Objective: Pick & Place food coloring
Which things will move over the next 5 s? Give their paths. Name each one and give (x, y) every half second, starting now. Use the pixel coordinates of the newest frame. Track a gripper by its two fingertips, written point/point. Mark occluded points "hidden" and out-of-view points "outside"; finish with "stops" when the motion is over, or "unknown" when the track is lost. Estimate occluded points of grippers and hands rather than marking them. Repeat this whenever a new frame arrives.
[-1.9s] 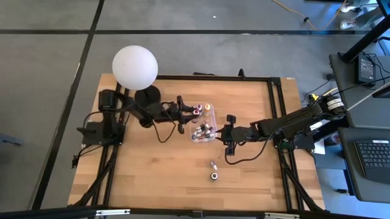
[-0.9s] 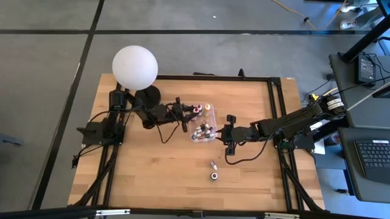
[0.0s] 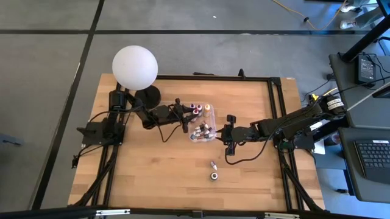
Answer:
robot's left gripper: (197, 110)/(198, 114) (197, 110)/(198, 114) (197, 110)/(199, 115) (198, 111)/(200, 117) (199, 109)/(199, 116) (192, 142)/(189, 148) (187, 145)/(185, 152) stops
robot's right gripper: (215, 137)/(216, 132) (215, 138)/(216, 133) (215, 138)/(216, 133) (215, 138)/(216, 133) (215, 142)/(215, 137) (218, 165)/(215, 160) (216, 159)/(215, 153) (214, 161)/(215, 156) (214, 164)/(215, 158) (212, 165)/(213, 156) (212, 168)/(213, 160)

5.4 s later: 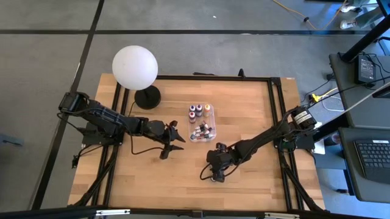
black food coloring bottle: (214, 178) (214, 177) (214, 177) (214, 177) (215, 179) (216, 181) (212, 174) (197, 153) (194, 148) stops
robot's right gripper: (211, 170)/(212, 161) (213, 169)/(214, 160) (213, 167)/(215, 159) (213, 168)/(214, 159) (213, 170)/(214, 161) (215, 172)/(215, 165) (221, 166)/(221, 159) (228, 158)/(227, 151) (242, 151)/(244, 144) (256, 151)/(262, 141) (264, 159)/(274, 151)

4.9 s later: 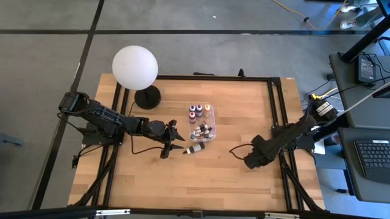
small white-capped dropper bottle: hidden (244, 183) hidden hidden (244, 183) hidden hidden hidden hidden (199, 128) (199, 127)
robot's left gripper: (185, 141)/(184, 148) (185, 139)/(184, 146) (186, 139)/(185, 146) (185, 135)/(185, 142) (185, 130)/(186, 137) (185, 130)/(186, 137) (185, 131)/(186, 137) (185, 131)/(186, 137) (183, 132)/(184, 138) (183, 134)/(184, 141) (184, 138)/(184, 144)
robot's right gripper: (265, 156)/(275, 148) (263, 159)/(273, 151) (241, 166)/(248, 156) (242, 181)/(246, 168) (241, 187)/(244, 174) (243, 182)/(244, 176) (238, 168)/(238, 164) (209, 133)/(209, 130) (201, 133)/(201, 130) (204, 133)/(203, 129) (200, 135)/(199, 128)

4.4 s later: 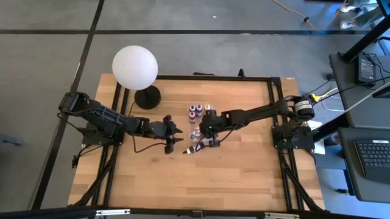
black food coloring bottle: (194, 148) (194, 148) (194, 148) (194, 148) (194, 148) (193, 147) (194, 147) (191, 145) (179, 147) hidden hidden
robot's left gripper: (183, 133)/(184, 139) (185, 136)/(185, 142) (181, 145)/(181, 152) (181, 148)/(181, 154) (184, 146)/(186, 153) (186, 147)/(187, 151) (186, 148)/(187, 150) (182, 146)/(182, 148) (170, 145)/(170, 146) (152, 143)/(152, 144) (149, 144)/(149, 146)
robot's right gripper: (204, 133)/(203, 129) (202, 133)/(201, 127) (204, 149)/(203, 142) (200, 150)/(200, 143) (201, 150)/(200, 143) (201, 150)/(200, 143) (201, 150)/(200, 143) (198, 151)/(197, 144) stops

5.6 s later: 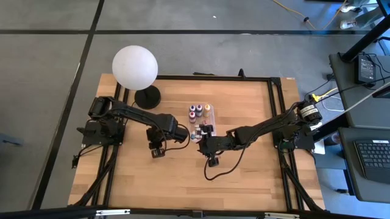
robot's left gripper: (149, 141)/(150, 145) (149, 136)/(150, 143) (157, 124)/(161, 133) (151, 137)/(154, 146) (151, 142)/(155, 150) (149, 145)/(151, 153) (145, 142)/(148, 149) (148, 137)/(152, 144) (150, 135)/(153, 142) (151, 134)/(155, 140) (154, 138)/(156, 141)
robot's right gripper: (198, 150)/(197, 143) (198, 150)/(197, 143) (199, 151)/(199, 144) (188, 150)/(187, 143) (185, 149)/(184, 143) (185, 149)/(185, 142) (185, 147)/(185, 141) (187, 148)/(186, 141) (187, 147)/(186, 140) (187, 147)/(186, 140) (192, 150)/(192, 144)

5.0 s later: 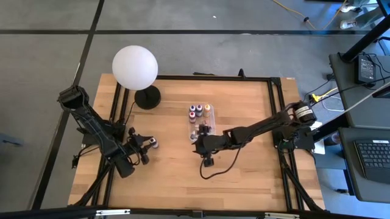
black food coloring bottle: (154, 142) (173, 150) (193, 157) (200, 159) stops
robot's left gripper: (154, 138)/(156, 141) (178, 147)/(178, 153) (200, 159)/(199, 163) (204, 155)/(203, 161) (204, 155)/(203, 161) (204, 154)/(201, 165) (190, 142)/(189, 153) (182, 136)/(182, 147) stops
robot's right gripper: (192, 150)/(192, 144) (207, 152)/(206, 145) (212, 156)/(212, 149) (210, 158)/(209, 152) (210, 159)/(209, 152) (210, 158)/(209, 152) (208, 158)/(207, 145) (199, 164)/(198, 151) (199, 163)/(199, 152) (199, 161)/(199, 154) (201, 155)/(200, 149)

